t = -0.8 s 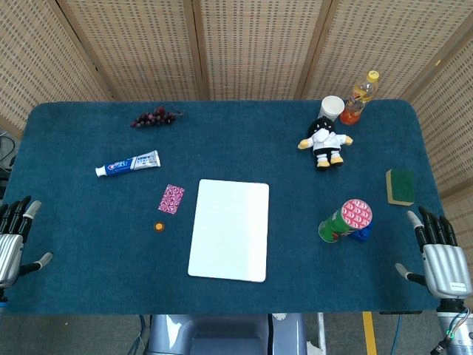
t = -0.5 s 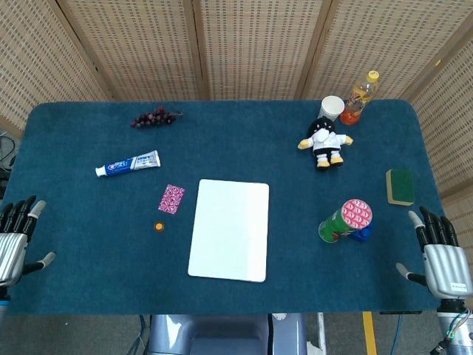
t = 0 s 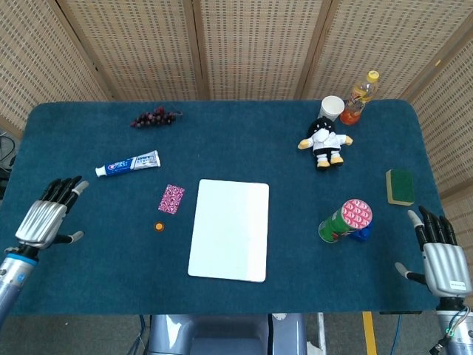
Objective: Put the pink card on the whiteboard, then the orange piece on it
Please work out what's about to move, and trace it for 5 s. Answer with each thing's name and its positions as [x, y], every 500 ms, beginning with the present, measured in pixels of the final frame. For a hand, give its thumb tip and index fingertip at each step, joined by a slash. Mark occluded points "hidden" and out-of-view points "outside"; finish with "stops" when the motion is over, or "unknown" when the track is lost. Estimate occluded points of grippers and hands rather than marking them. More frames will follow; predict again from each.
pink patterned card: [171, 199] [171, 199] [171, 199] [171, 199] [171, 199] [171, 199] [171, 199] [169, 199] [167, 196] [174, 200] [197, 209]
left robot hand: [81, 234]/[87, 183] [129, 209]/[146, 164] [157, 206]/[172, 174] [161, 214]/[177, 183] [162, 214]/[178, 183] [163, 214]/[179, 184] [164, 214]/[178, 184] [161, 213]/[174, 184] [159, 208]/[171, 182] [167, 207]/[173, 190] [190, 214]/[196, 199]

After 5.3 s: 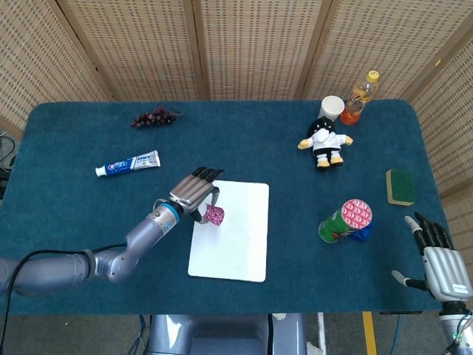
pink patterned card: [214, 214] [225, 215] stops
small round orange piece: hidden hidden hidden [159, 226] [159, 226] [159, 226] [158, 226] [168, 221] [198, 206] [217, 209] [224, 209]
left robot hand: [206, 220]/[213, 205] [208, 226]/[232, 184] [174, 231]/[194, 195] [152, 234]/[163, 214] [151, 235]/[161, 217] [152, 235]/[161, 219] [154, 234]/[161, 220] [165, 227]/[171, 215] [194, 213]/[201, 200] [214, 215]/[221, 203] [218, 221]/[234, 193]

